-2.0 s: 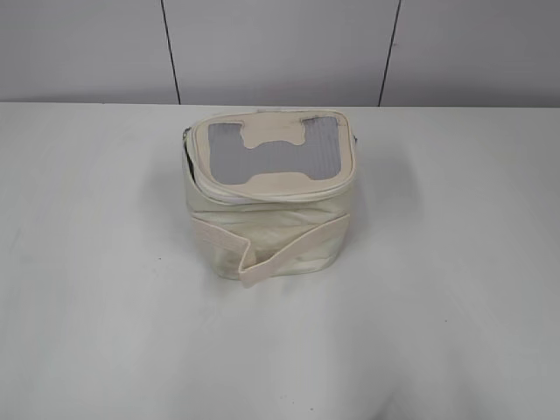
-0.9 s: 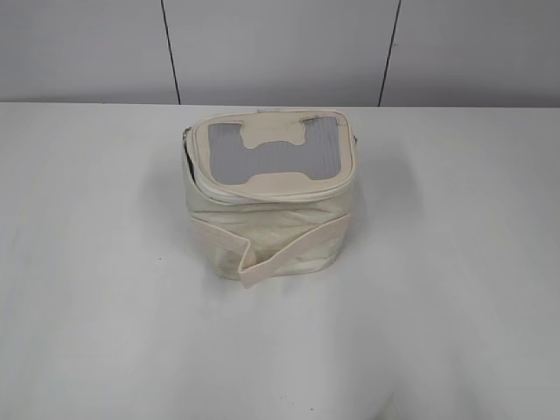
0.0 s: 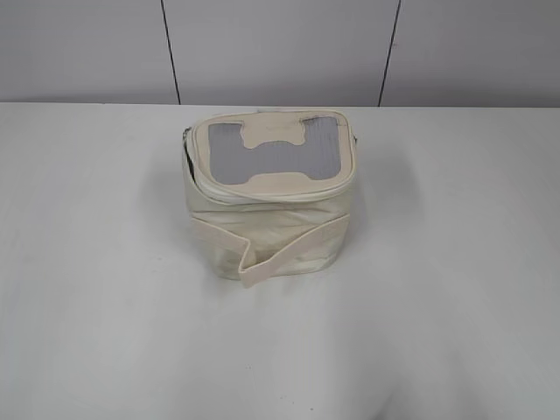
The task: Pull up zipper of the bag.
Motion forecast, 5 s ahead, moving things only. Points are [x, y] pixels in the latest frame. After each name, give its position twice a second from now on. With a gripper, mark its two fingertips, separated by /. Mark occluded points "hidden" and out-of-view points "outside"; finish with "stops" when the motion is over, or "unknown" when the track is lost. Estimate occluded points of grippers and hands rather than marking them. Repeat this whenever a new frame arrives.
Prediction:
robot's left gripper: outside outside outside outside outside/[18, 163] [32, 147]/[62, 139] [64, 174]/[93, 169] [64, 157]/[93, 152] [63, 165]/[92, 161] stops
robot's right gripper: outside outside outside outside outside outside [333, 10]/outside [261, 58]/[278, 35] [242, 101]/[257, 77] [231, 111]/[245, 88] [225, 126]/[238, 104]

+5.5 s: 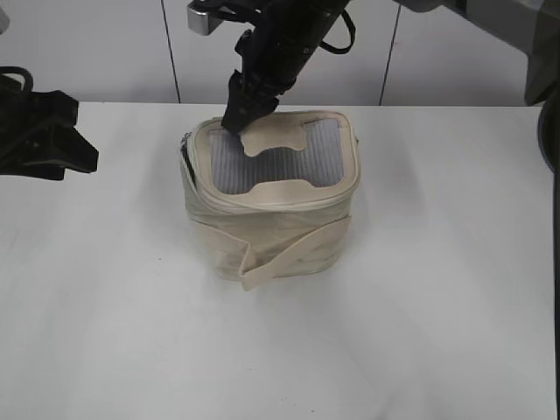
metal ring zipper pull: [184, 144] [180, 147] [178, 150] [181, 147] [169, 145] [166, 147] [166, 151] stops
robot's left gripper: [62, 167]/[92, 163] [62, 167]/[92, 163] [62, 172]/[91, 168] [62, 174]/[91, 169] [62, 176]/[91, 171] [62, 166]/[92, 161] [78, 167]/[113, 166] [111, 159]/[145, 162] [140, 166]/[170, 169] [153, 169]/[162, 170] [157, 178]/[157, 178]
robot's right gripper: [228, 132]/[235, 120] [226, 138]/[234, 124] [226, 136]/[235, 119] [222, 133]/[236, 107] [226, 139]/[233, 127] [225, 134]/[227, 132] [229, 138]/[231, 135] stops

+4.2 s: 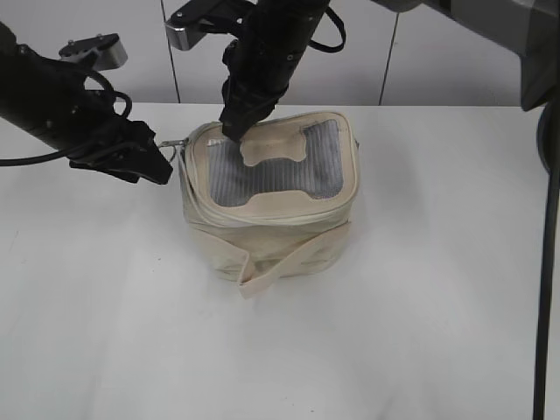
robot's left gripper: [143, 175]/[168, 178] [157, 169]/[157, 169] [154, 183]/[159, 183] [141, 169]/[173, 174] [157, 171]/[170, 174] [163, 178]/[163, 178] [165, 184]/[165, 184] [166, 183]/[166, 183] [162, 181]/[169, 182] [151, 142]/[174, 146] [141, 153]/[163, 161]

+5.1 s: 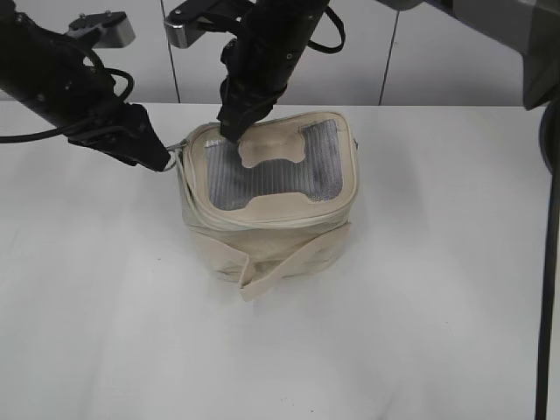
cream fabric bag with mesh lid: [269, 196] [268, 196] [268, 198] [268, 200] [272, 198] [276, 191] [281, 171] [287, 170] [285, 170] [282, 170] [280, 170]
metal ring zipper pull: [168, 157] [172, 159] [163, 169] [156, 190] [178, 209] [201, 214] [211, 180] [239, 185] [260, 198] [274, 210] [283, 217]
metal ring zipper pull: [356, 146] [356, 146] [355, 146] [353, 145] [355, 143] [357, 144] [360, 159] [367, 156] [365, 146] [363, 148] [361, 151]
robot's left gripper: [142, 158]/[164, 165] [170, 169]/[176, 171] [162, 174]/[165, 175] [152, 196]/[155, 197] [178, 220]/[181, 221] [199, 226]/[203, 227] [212, 185]/[213, 185] [239, 190]/[239, 190] [264, 212]/[265, 212] [296, 232]/[296, 233] [285, 256]/[295, 260]
robot's right gripper: [228, 138]/[229, 136] [228, 137]/[229, 135] [229, 139]/[230, 137] [227, 140]/[228, 138] [233, 136]/[234, 134] [243, 121]/[245, 120] [249, 95]/[252, 94] stops

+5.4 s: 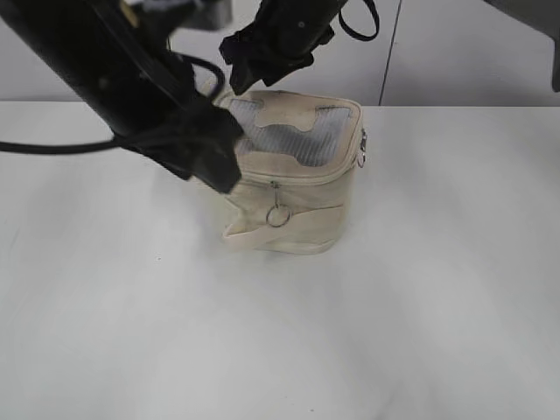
cream fabric bag with mesh lid: [280, 170] [280, 170] [280, 170] [280, 170] [280, 170] [281, 172] [283, 176] [286, 183] stops
metal ring zipper pull: [277, 210] [277, 210] [277, 210] [277, 210] [278, 209] [280, 209] [288, 218] [302, 231] [306, 237] [305, 232] [305, 229]
robot's left gripper: [194, 171]/[227, 186] [114, 89]/[148, 86] [164, 68]/[196, 67] [206, 84]/[232, 83] [217, 106]/[240, 107] [235, 113]/[243, 113] [232, 124]/[239, 124] [232, 146]/[239, 147] [223, 144]/[230, 146] [219, 140]/[226, 142] [219, 129]/[226, 131]
robot's right gripper: [237, 89]/[264, 83] [297, 92]/[328, 80] [332, 83]/[365, 77] [347, 79]/[380, 75] [349, 79]/[382, 75] [350, 73]/[383, 69] [362, 75]/[398, 72] [401, 128]/[439, 121] [392, 182]/[420, 175] [406, 154]/[433, 158] [403, 151]/[424, 159]

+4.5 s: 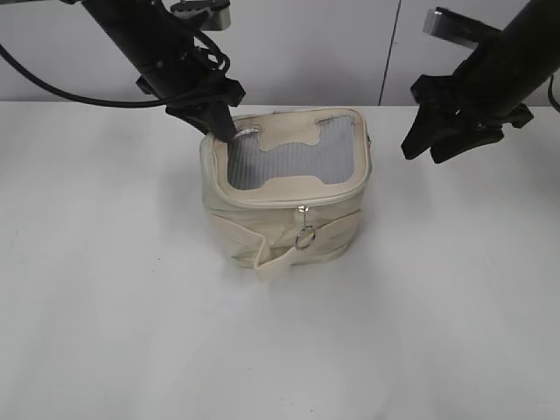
metal ring zipper pull: [368, 145] [367, 145] [366, 144] [366, 144] [366, 145] [369, 154] [374, 163] [380, 170] [382, 176] stops
robot's left gripper: [219, 140]/[226, 142] [219, 129]/[226, 130] [219, 129]/[226, 131] [219, 130]/[225, 131] [220, 130]/[226, 131] [220, 130]/[226, 131] [221, 130]/[227, 131] [221, 130]/[227, 131] [217, 84]/[238, 89] [274, 54]/[294, 63] [329, 89]/[347, 105]
robot's right gripper: [408, 152]/[434, 157] [402, 154]/[423, 162] [374, 172]/[390, 168] [363, 153]/[382, 142] [358, 179]/[377, 169] [362, 168]/[363, 168] [375, 186]/[376, 186] [394, 190]/[395, 190] [392, 194]/[393, 194] stops

